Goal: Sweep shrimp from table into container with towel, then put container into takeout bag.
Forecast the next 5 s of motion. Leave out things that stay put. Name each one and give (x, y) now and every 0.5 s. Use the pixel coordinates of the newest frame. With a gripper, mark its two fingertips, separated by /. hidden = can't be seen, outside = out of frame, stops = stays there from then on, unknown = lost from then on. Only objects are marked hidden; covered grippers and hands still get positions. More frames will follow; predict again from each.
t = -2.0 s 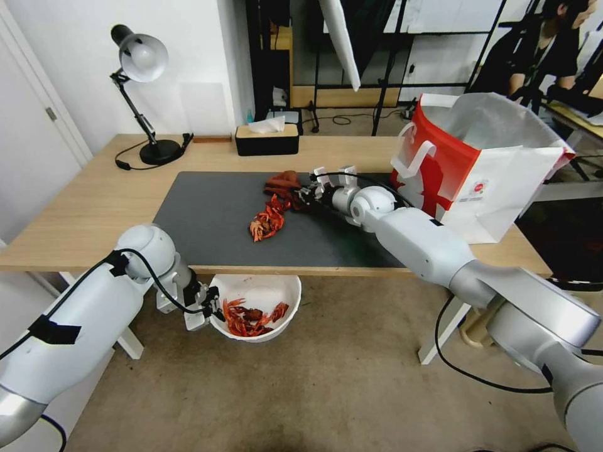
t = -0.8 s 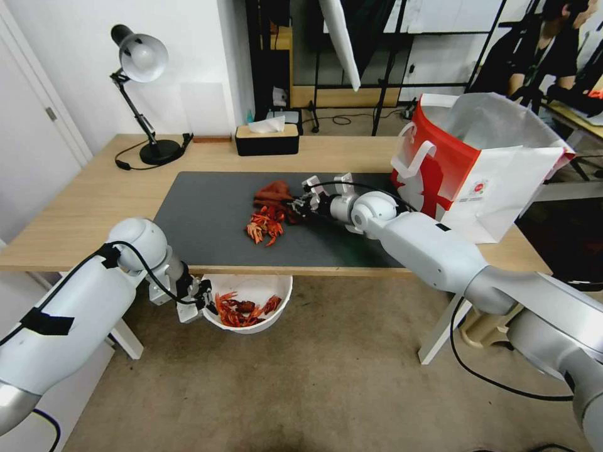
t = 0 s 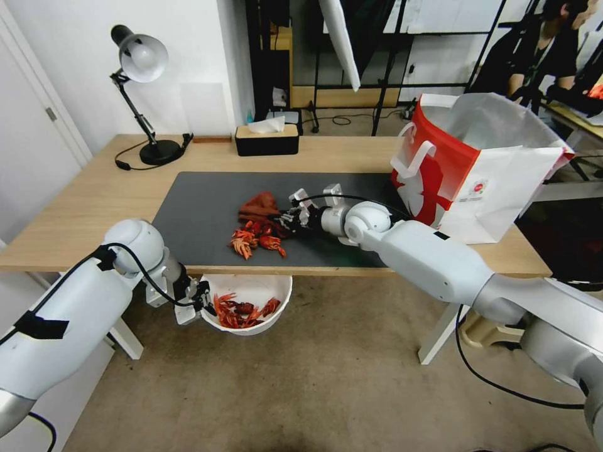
rust-red towel: (264, 213) (256, 222) (249, 231) (243, 243) (236, 259) (231, 263) (233, 220) (269, 170) (335, 169) (364, 186) (368, 216)
white plastic container: (246, 294) (244, 293) (243, 292) (243, 292) (243, 292) (243, 294) (245, 297) (249, 306) (256, 315) (258, 321) (260, 324)
pile of red shrimp: (256, 240) (252, 249) (248, 260) (243, 277) (241, 302) (241, 304) (243, 307) (248, 315) (253, 325) (254, 332) (257, 337)
pile of red shrimp: (243, 312) (241, 311) (240, 310) (240, 310) (240, 310) (241, 312) (243, 315) (248, 324) (254, 334) (256, 341) (258, 346)
robot's left gripper: (213, 314)/(213, 314) (211, 312)/(211, 312) (211, 312)/(211, 312) (211, 311)/(211, 311) (211, 311)/(211, 312) (211, 314)/(211, 314) (213, 317)/(212, 317) (217, 326)/(217, 326) (223, 335)/(223, 335) (224, 341)/(224, 341) (226, 345)/(225, 345)
robot's right gripper: (273, 215)/(271, 216) (267, 222)/(265, 224) (262, 231)/(260, 233) (254, 243)/(252, 245) (244, 259)/(243, 261) (236, 263)/(234, 265) (237, 216)/(235, 218) (280, 158)/(277, 158) (349, 164)/(347, 164) (372, 181)/(370, 181) (375, 214)/(373, 214)

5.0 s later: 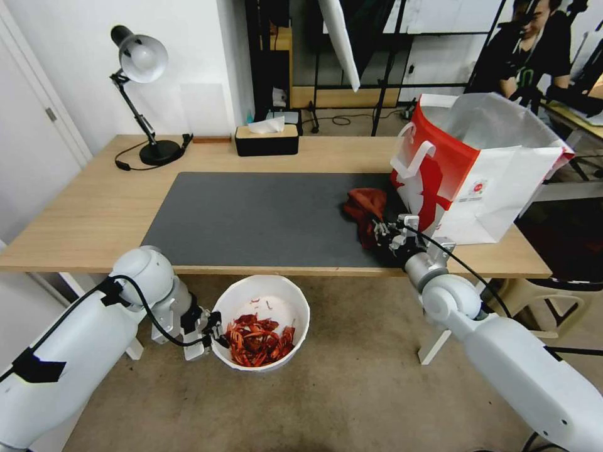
white plastic container: (260, 324) (261, 328) (262, 331) (262, 335) (269, 340) (274, 315) (284, 262) (312, 214) (353, 164) (405, 125) (437, 105)
pile of red shrimp: (257, 337) (259, 342) (258, 346) (261, 351) (266, 356) (271, 334) (280, 281) (305, 233) (343, 185) (390, 146) (418, 127)
pile of red shrimp: (258, 346) (260, 350) (260, 354) (262, 360) (268, 366) (273, 343) (283, 289) (308, 240) (347, 192) (395, 151) (424, 132)
robot's left gripper: (226, 345)/(225, 345) (226, 349)/(226, 349) (226, 353)/(226, 353) (226, 357)/(225, 357) (231, 364)/(231, 364) (233, 344)/(233, 344) (244, 286)/(244, 286) (270, 232)/(270, 232) (312, 197)/(312, 197) (356, 159)/(356, 159) (389, 143)/(389, 143)
robot's right gripper: (375, 214)/(373, 214) (382, 215)/(367, 215) (403, 203)/(368, 204) (410, 229)/(370, 235) (421, 261)/(379, 267) (423, 281)/(380, 285) (420, 282)/(376, 286) (417, 278)/(374, 284) (419, 274)/(376, 278) (423, 273)/(380, 278) (424, 271)/(381, 276)

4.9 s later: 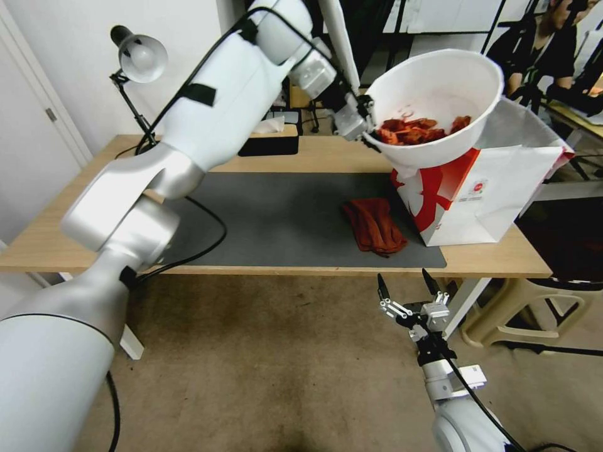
white plastic container: (432, 109) (453, 87) (456, 73) (472, 68) (484, 66) (488, 64) (484, 68) (480, 75) (480, 77) (469, 105) (459, 144)
pile of red shrimp: (415, 131) (432, 111) (437, 98) (454, 96) (468, 97) (475, 95) (473, 98) (471, 104) (471, 105) hidden hidden
pile of red shrimp: (420, 136) (438, 115) (443, 102) (460, 99) (474, 100) (481, 99) (479, 102) (476, 107) (476, 109) hidden hidden
robot's left gripper: (381, 148)/(381, 148) (405, 125)/(405, 125) (411, 121)/(411, 121) (423, 124)/(423, 124) (441, 120)/(441, 120) (450, 120)/(450, 120) (445, 128)/(445, 128) (442, 135)/(441, 136) (445, 133)/(445, 133) (448, 127)/(442, 136) (465, 95)/(445, 132)
robot's right gripper: (423, 271)/(381, 276) (424, 271)/(381, 276) (425, 270)/(382, 275) (426, 275)/(382, 281) (423, 279)/(379, 285) (422, 278)/(378, 284) (419, 279)/(375, 285) (419, 278)/(375, 284) (418, 278)/(374, 283) stops

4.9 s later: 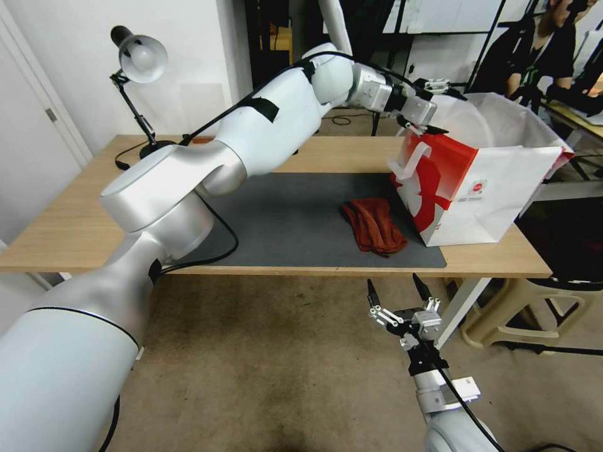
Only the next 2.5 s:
white plastic container: (454, 141) (479, 153) stops
robot's left gripper: (463, 99)/(445, 130) (475, 42)/(466, 101) (375, 36)/(419, 52) (314, 103)/(355, 110) (207, 180)/(248, 189) (170, 245)/(213, 251)
robot's right gripper: (414, 276)/(371, 281) (414, 276)/(370, 282) (416, 273)/(372, 279) (423, 265)/(379, 269) (432, 254)/(385, 257) (425, 259)/(379, 261)

